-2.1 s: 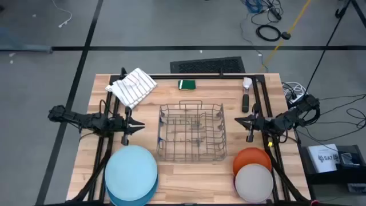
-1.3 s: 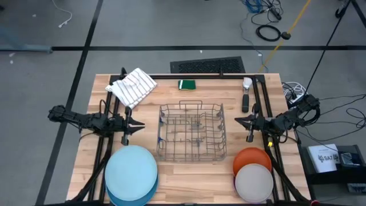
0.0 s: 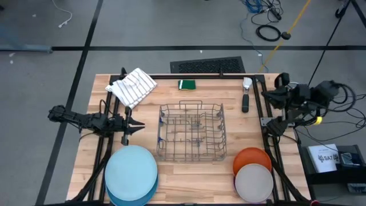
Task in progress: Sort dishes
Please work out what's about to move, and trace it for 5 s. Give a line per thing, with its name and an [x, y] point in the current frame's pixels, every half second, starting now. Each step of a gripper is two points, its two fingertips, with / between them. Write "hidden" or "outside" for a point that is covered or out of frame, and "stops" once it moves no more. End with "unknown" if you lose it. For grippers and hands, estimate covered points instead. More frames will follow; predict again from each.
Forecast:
robot's left gripper: [145, 125]/[144, 128] [142, 120]/[142, 122] [125, 112]/[124, 115] [114, 104]/[113, 109] [119, 107]/[116, 114] [133, 123]/[131, 129] [133, 123]/[132, 130] [133, 123]/[132, 130] [133, 123]/[132, 129] [136, 132]/[133, 138] [141, 140]/[139, 146]
robot's right gripper: [260, 95]/[260, 95] [249, 89]/[249, 89] [227, 98]/[228, 97] [192, 109]/[192, 107] [160, 114]/[161, 112] [157, 114]/[157, 112] [153, 123]/[153, 121] [148, 136]/[148, 131] [149, 151]/[147, 141] [151, 156]/[149, 147] [151, 156]/[149, 147]

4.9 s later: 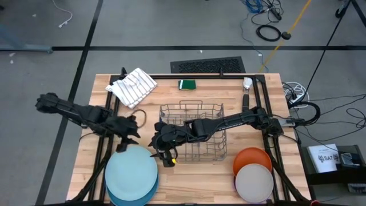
light blue plate: [131, 173] [131, 173] [131, 172] [132, 169] [132, 165] [132, 160] [133, 155] [133, 147] [133, 145] stops
robot's left gripper: [140, 138]/[138, 144] [140, 144]/[138, 150] [139, 144]/[137, 150] [139, 142]/[138, 146] [139, 143]/[139, 143] [137, 137]/[137, 137] [136, 128]/[136, 128] [136, 122]/[136, 122] stops
robot's right gripper: [151, 156]/[149, 147] [150, 156]/[149, 146] [150, 155]/[149, 146] [150, 155]/[148, 145] [150, 155]/[148, 145] [150, 155]/[148, 145] [149, 152]/[148, 142] [149, 151]/[149, 141] [150, 154]/[149, 144] [159, 149]/[159, 140] [158, 145]/[159, 136]

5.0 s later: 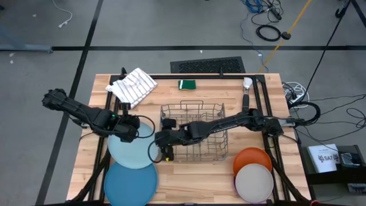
light blue plate: [133, 144] [133, 143] [133, 142] [133, 142] [133, 142] [133, 142] [133, 143] [133, 144] [132, 147] [127, 140] [124, 118]
robot's left gripper: [136, 120]/[136, 120] [134, 119]/[134, 119] [134, 118]/[134, 118] [134, 118]/[134, 118] [135, 119]/[135, 119] [136, 118]/[136, 118] [136, 118]/[136, 118] [137, 116]/[137, 122] [137, 117]/[137, 126] [130, 102]/[131, 111] [115, 89]/[115, 98]
robot's right gripper: [158, 145]/[159, 136] [165, 145]/[165, 136] [152, 136]/[154, 127] [152, 129]/[154, 121] [151, 131]/[153, 123] [149, 130]/[150, 125] [149, 127]/[149, 127] [147, 128]/[147, 128] [145, 129]/[145, 129] [140, 125]/[140, 125] [142, 104]/[142, 104]

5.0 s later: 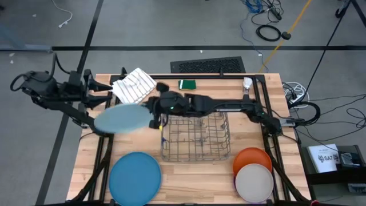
light blue plate: [124, 118] [155, 88] [169, 93] [165, 107] [165, 111] [165, 112] [165, 113] [166, 111] [168, 110] [166, 122] [165, 131]
robot's left gripper: [115, 89]/[115, 98] [117, 90]/[117, 99] [124, 93]/[124, 102] [135, 94]/[136, 101] [145, 106]/[146, 116] [140, 108]/[139, 118] [140, 97]/[142, 107] [147, 94]/[149, 100] [148, 96]/[148, 96] [151, 104]/[151, 104] [160, 118]/[160, 118]
robot's right gripper: [142, 104]/[142, 104] [178, 84]/[178, 84] [193, 96]/[193, 96] [186, 115]/[186, 115] [188, 117]/[188, 117] [188, 117]/[188, 117] [187, 118]/[187, 118] [187, 118]/[187, 118] [185, 123]/[186, 122] [182, 147]/[187, 136] [191, 154]/[196, 142]

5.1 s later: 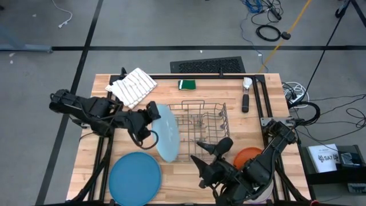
light blue plate: [165, 133] [159, 128] [158, 128] [161, 126] [163, 127] [166, 129] [166, 128] [163, 127] [160, 125] stops
robot's left gripper: [160, 117]/[160, 117] [153, 109]/[153, 109] [156, 112]/[156, 112] [159, 111]/[159, 111] [162, 114]/[161, 114] [163, 114]/[161, 115] [165, 106]/[161, 108] [163, 102]/[159, 104] [151, 94]/[148, 97] [147, 90]/[146, 95] [136, 120]/[135, 122]
robot's right gripper: [192, 154]/[197, 142] [194, 152]/[200, 140] [194, 152]/[200, 140] [194, 152]/[200, 140] [194, 152]/[200, 140] [194, 152]/[200, 140] [194, 152]/[200, 140] [194, 152]/[200, 140] [194, 152]/[200, 140] [194, 140]/[203, 130] [196, 118]/[196, 117]

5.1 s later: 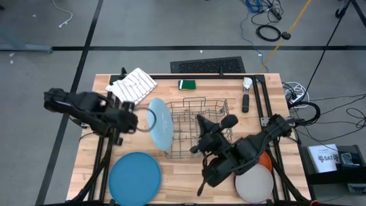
robot's left gripper: [135, 128]/[135, 130] [135, 147]/[134, 149] [123, 156]/[122, 160] [126, 168]/[125, 170] [126, 176]/[123, 181] [124, 154]/[125, 159] [126, 153]/[127, 157] [127, 147]/[129, 151] [127, 150]/[128, 155] [127, 150]/[128, 153] [129, 149]/[129, 152]
robot's right gripper: [198, 114]/[198, 114] [216, 94]/[216, 93] [217, 93]/[217, 93] [218, 93]/[218, 93] [215, 97]/[215, 97] [214, 98]/[214, 98] [213, 99]/[213, 99] [212, 100]/[212, 100] [212, 101]/[212, 101] [207, 109]/[207, 109] [177, 165]/[175, 160]

